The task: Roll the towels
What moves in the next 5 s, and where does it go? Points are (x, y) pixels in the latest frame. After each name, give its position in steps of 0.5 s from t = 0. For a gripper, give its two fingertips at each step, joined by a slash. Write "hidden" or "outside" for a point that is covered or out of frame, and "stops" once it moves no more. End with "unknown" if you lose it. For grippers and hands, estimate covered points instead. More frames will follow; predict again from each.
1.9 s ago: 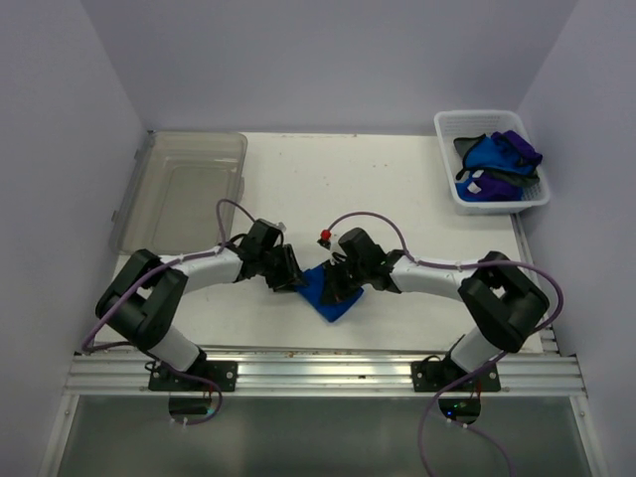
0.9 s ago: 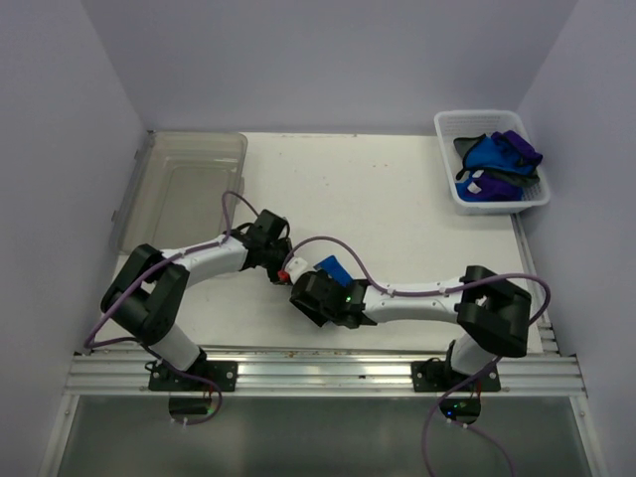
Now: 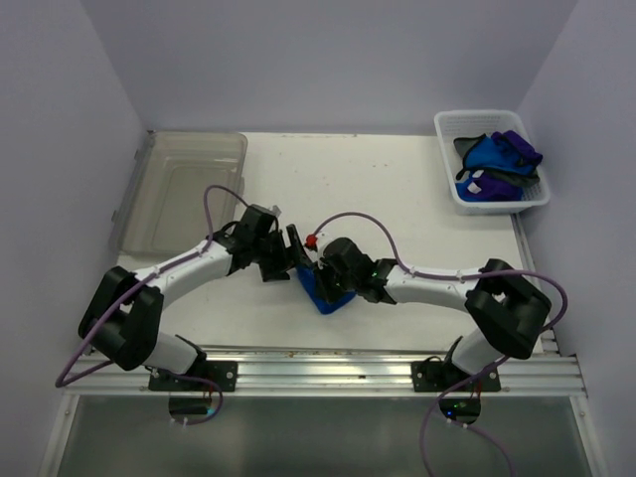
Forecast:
robot's left gripper: (290, 277)/(312, 266) (294, 282)/(315, 272) (303, 285)/(314, 279) (310, 284)/(311, 284) (307, 286)/(308, 285) (306, 286)/(306, 286) (302, 286)/(312, 280) (294, 280)/(313, 268) (294, 285)/(315, 272) (303, 286)/(312, 280) (304, 284)/(311, 280)
robot's right gripper: (316, 294)/(316, 294) (318, 294)/(318, 294) (319, 292)/(319, 293) (321, 292)/(331, 291) (313, 301)/(326, 288) (313, 311)/(324, 296) (321, 301)/(324, 298) (323, 298)/(324, 297) (323, 303)/(324, 303) (321, 305)/(322, 305) (326, 300)/(340, 291)

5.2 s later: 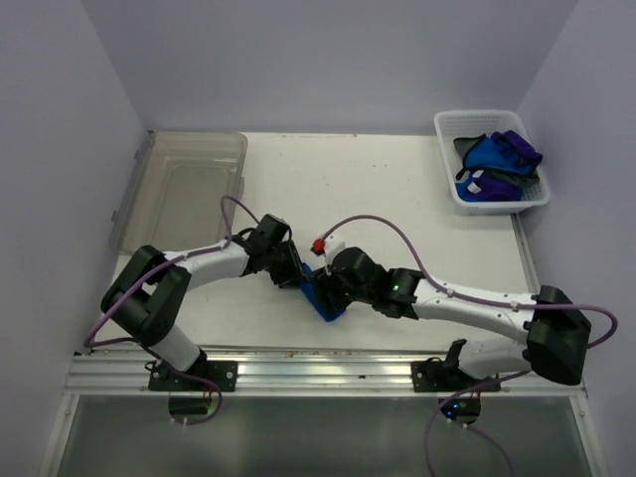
small blue towel: (323, 292) (321, 292) (321, 292) (321, 292) (323, 292) (323, 292) (321, 291) (312, 272) (267, 190) (202, 155) (201, 152)
robot's left gripper: (303, 285)/(311, 281) (303, 285)/(310, 281) (297, 287)/(317, 277) (296, 280)/(318, 268) (303, 292)/(323, 282) (316, 290)/(329, 282) (321, 288)/(324, 286) (315, 273)/(319, 271) (257, 177)/(259, 174) (199, 153)/(200, 149) (197, 150)/(197, 146)
robot's right gripper: (316, 299)/(331, 287) (313, 312)/(324, 296) (316, 304)/(318, 302) (324, 303)/(327, 302) (324, 303)/(326, 303) (322, 303)/(324, 303) (319, 302)/(324, 303) (337, 274)/(356, 271) (361, 276)/(385, 274) (358, 280)/(382, 277) (350, 280)/(374, 278)

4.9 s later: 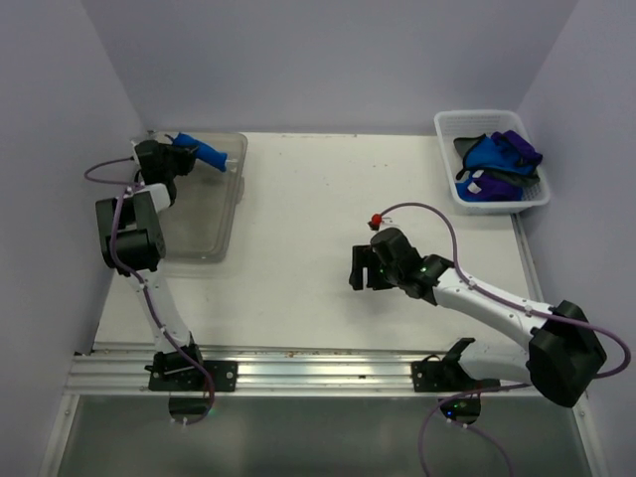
small blue towel: (201, 151) (204, 156) (206, 162) (207, 169) (208, 173) (213, 163) stops
robot's left gripper: (197, 150)/(197, 147) (200, 155)/(200, 152) (203, 168)/(203, 162) (199, 175)/(203, 153) (199, 183)/(206, 159) (215, 175)/(221, 152) (214, 169)/(221, 147) (206, 176)/(218, 152) (207, 177)/(212, 167) (213, 171)/(214, 170) (216, 169)/(218, 165)

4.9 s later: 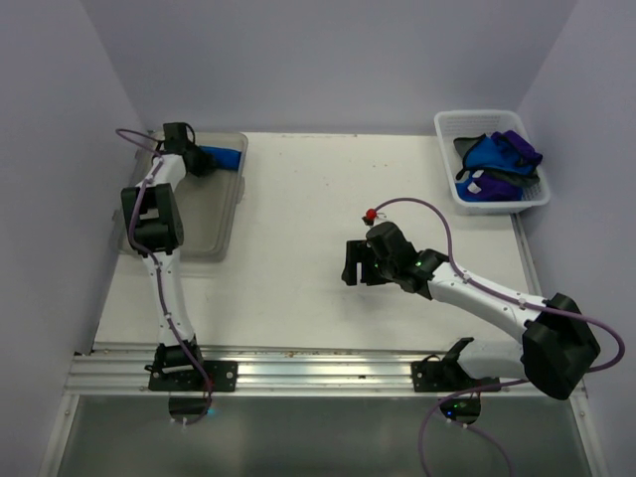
blue and grey towel with black trim: (494, 159) (494, 159) (494, 159) (494, 159) (494, 160) (493, 159) (482, 163) (451, 178) (420, 193) (390, 212) (363, 244)
robot's left gripper: (216, 167)/(217, 165) (204, 179)/(214, 166) (192, 170)/(207, 157) (266, 205)/(287, 200) (285, 237)/(307, 236) (286, 238)/(308, 237) (286, 241)/(308, 239) (288, 244)/(309, 243) (287, 239)/(310, 238) (256, 219)/(282, 214) (286, 281)/(308, 279)
robot's right gripper: (343, 276)/(367, 274) (349, 266)/(374, 264) (402, 210)/(436, 213) (462, 135)/(491, 148) (473, 162)/(476, 162) (487, 120)/(499, 124) (464, 155)/(487, 161) (481, 156)/(481, 156) (494, 107)/(494, 107) (356, 216)/(370, 215) (408, 253)/(426, 256)

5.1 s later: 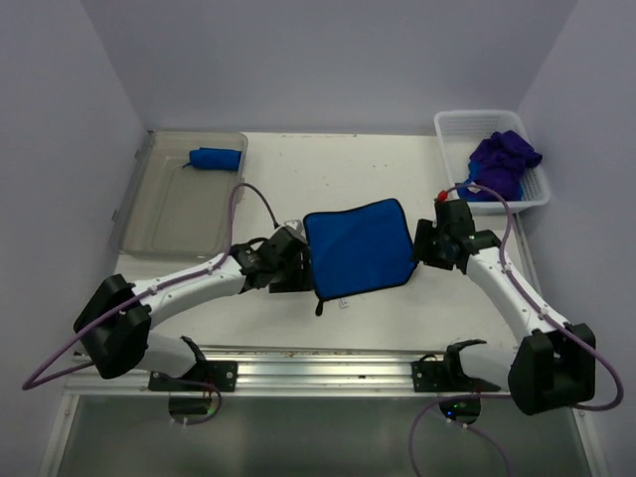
blue and grey towel with black trim: (359, 248) (359, 248) (357, 252) (355, 254) (355, 254) (356, 252) (361, 239) (366, 239) (421, 277) (409, 276) (341, 242)
robot's left gripper: (292, 288)/(314, 286) (313, 299)/(322, 298) (304, 298)/(305, 298) (295, 300)/(308, 299) (310, 294)/(310, 294) (309, 294)/(309, 294) (317, 247)/(317, 247) (290, 218)/(290, 218) (273, 235)/(273, 235) (291, 247)/(291, 247) (260, 204)/(260, 204)
robot's right gripper: (411, 258)/(428, 262) (409, 273)/(414, 275) (400, 289)/(400, 289) (398, 293)/(398, 293) (397, 290)/(403, 293) (402, 293)/(402, 293) (412, 232)/(412, 232) (431, 211)/(431, 211) (433, 239)/(433, 239) (387, 235)/(387, 235) (374, 202)/(374, 202)

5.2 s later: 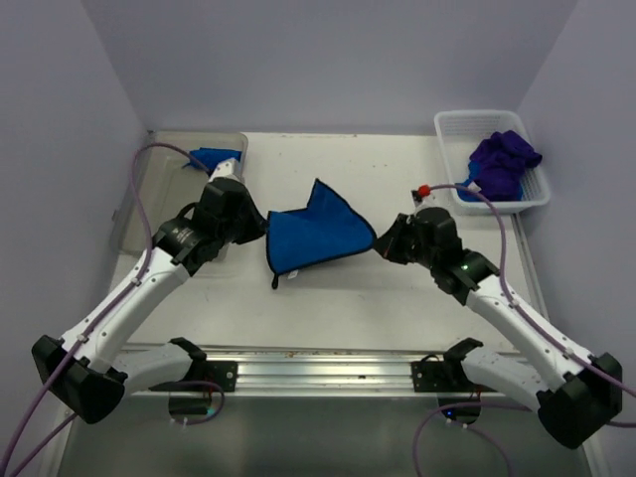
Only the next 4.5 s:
blue and grey towel with black trim: (318, 231) (333, 251) (334, 251) (336, 250) (342, 253) (349, 263) (342, 261) (330, 250) (336, 246) (337, 251)
robot's left gripper: (265, 226)/(268, 225) (266, 295)/(284, 290) (281, 296)/(295, 292) (294, 291)/(294, 291) (298, 250)/(298, 250) (277, 235)/(277, 235) (289, 232)/(289, 232) (285, 205)/(285, 205) (285, 232)/(285, 232) (288, 258)/(288, 258)
robot's right gripper: (373, 244)/(373, 244) (384, 279)/(384, 279) (386, 278)/(386, 278) (387, 278)/(387, 278) (397, 252)/(397, 252) (425, 241)/(425, 241) (415, 244)/(415, 244) (386, 199)/(386, 199) (389, 235)/(389, 235) (391, 259)/(391, 259)

